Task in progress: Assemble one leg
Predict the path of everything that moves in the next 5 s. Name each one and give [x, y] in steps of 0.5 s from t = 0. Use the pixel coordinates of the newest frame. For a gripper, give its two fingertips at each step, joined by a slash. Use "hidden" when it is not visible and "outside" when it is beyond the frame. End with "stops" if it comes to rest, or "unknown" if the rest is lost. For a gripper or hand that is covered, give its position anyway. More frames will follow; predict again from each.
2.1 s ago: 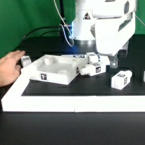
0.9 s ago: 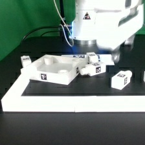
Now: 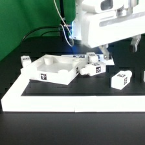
white table leg: [121, 80] [121, 80] [122, 79] [123, 79] [125, 79] [135, 59] [133, 63] [134, 63] [135, 63] stops
gripper: [111, 57]/[130, 50] [108, 67]/[132, 63] [113, 71]/[137, 73] [114, 76]/[136, 79] [121, 76]/[130, 77] [131, 57]/[140, 57] [129, 60]/[138, 60] [133, 61]/[141, 61] [123, 55]/[142, 55] [108, 54]/[129, 52] [92, 63]/[113, 62]

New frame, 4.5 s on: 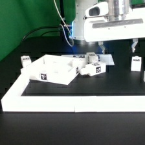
white table leg: [94, 69] [93, 69] [92, 69] [92, 69] [92, 69] [92, 69] [92, 69] [92, 69] [93, 70] [114, 61] [117, 58]
gripper: [108, 54]/[129, 52] [92, 63]/[113, 62] [86, 64]/[106, 63] [88, 63]/[108, 63] [95, 58]/[113, 60] [92, 59]/[110, 61] [91, 62]/[106, 65] [90, 68]/[106, 71] [94, 69]/[101, 70] [114, 59]/[122, 59] [118, 57]/[126, 57]

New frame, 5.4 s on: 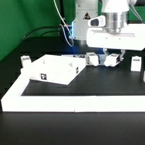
gripper: [111, 59]/[119, 60] [112, 61]/[120, 62] [99, 50]/[117, 49] [90, 50]/[110, 48] [79, 51]/[98, 49] [73, 51]/[89, 48] [62, 54]/[71, 49] [60, 56]/[69, 51] [57, 64]/[66, 59] [60, 63]/[66, 59] [63, 61]/[63, 61]

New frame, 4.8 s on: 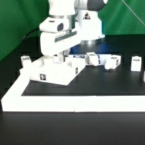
white square tabletop: [54, 69] [56, 68] [57, 66] [65, 63] [75, 62] [94, 65] [105, 68] [108, 74] [114, 82] [119, 85] [120, 86]
white table leg: [26, 62] [23, 61] [20, 61] [18, 60] stops
gripper: [63, 61]/[64, 61] [63, 61]/[64, 60] [65, 56]/[66, 55] [68, 52]/[68, 52] [81, 53]/[81, 52] [87, 52]/[87, 52] [101, 59]/[100, 59] [102, 61]/[102, 61] [111, 71]/[111, 70] [116, 74]/[115, 73] [116, 75]/[116, 75]

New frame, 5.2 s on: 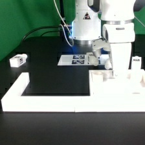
white table leg: [136, 64] [136, 64] [136, 64] [136, 64] [136, 64] [136, 64] [136, 64] [136, 64] [136, 64] [137, 64] [139, 59]
gripper: [116, 75]/[116, 75] [114, 74]/[114, 67] [122, 59]/[134, 55] [126, 58]/outside [127, 57]/outside [125, 56]/outside [123, 58]/[144, 59] [128, 57]/outside [129, 61]/outside [131, 63]/outside [132, 59]/[141, 59]

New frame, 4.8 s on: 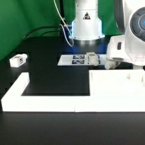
white table leg: [138, 64] [140, 51] [141, 40] [141, 36] [142, 43] [143, 53] [143, 66] [144, 69] [144, 73] [144, 77] [144, 78]
gripper: [134, 63]/[143, 64] [129, 45]/[139, 45] [136, 39]/outside [136, 32]/outside [140, 31]/outside [137, 46]/outside [137, 56]/outside [141, 57]/outside [142, 63]/outside [141, 67]/outside [142, 68]/outside

